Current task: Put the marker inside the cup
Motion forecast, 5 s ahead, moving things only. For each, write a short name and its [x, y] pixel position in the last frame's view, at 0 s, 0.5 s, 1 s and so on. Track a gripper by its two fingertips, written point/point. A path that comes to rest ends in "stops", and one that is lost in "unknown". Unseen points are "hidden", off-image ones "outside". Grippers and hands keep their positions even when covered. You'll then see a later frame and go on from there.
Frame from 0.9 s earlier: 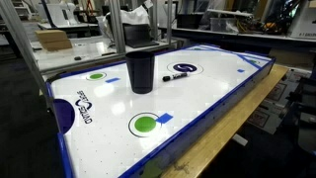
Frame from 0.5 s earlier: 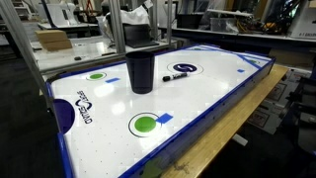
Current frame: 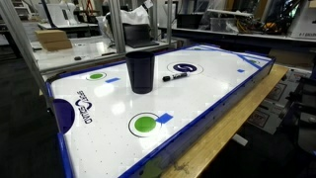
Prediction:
gripper: outside outside outside outside outside outside outside [200, 5]/[220, 7] [183, 32]/[196, 36] [169, 51]/[179, 55] [168, 62]/[177, 67]

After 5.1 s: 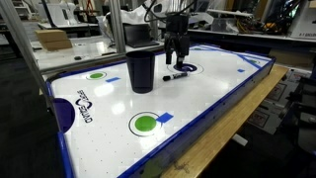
black and white marker: [175, 77] [175, 77] [175, 77] [174, 75] [171, 72] [163, 51] [151, 36] [137, 26] hidden hidden hidden
gripper: [169, 64]/[179, 68] [169, 70]/[179, 74] [165, 72]/[175, 78] [166, 74]/[172, 80] [166, 75]/[168, 77] [156, 54]/[157, 55] [138, 25]/[139, 27] [120, 9]/[121, 10] [119, 22]/[120, 23] [124, 49]/[127, 51] [127, 39]/[136, 41]

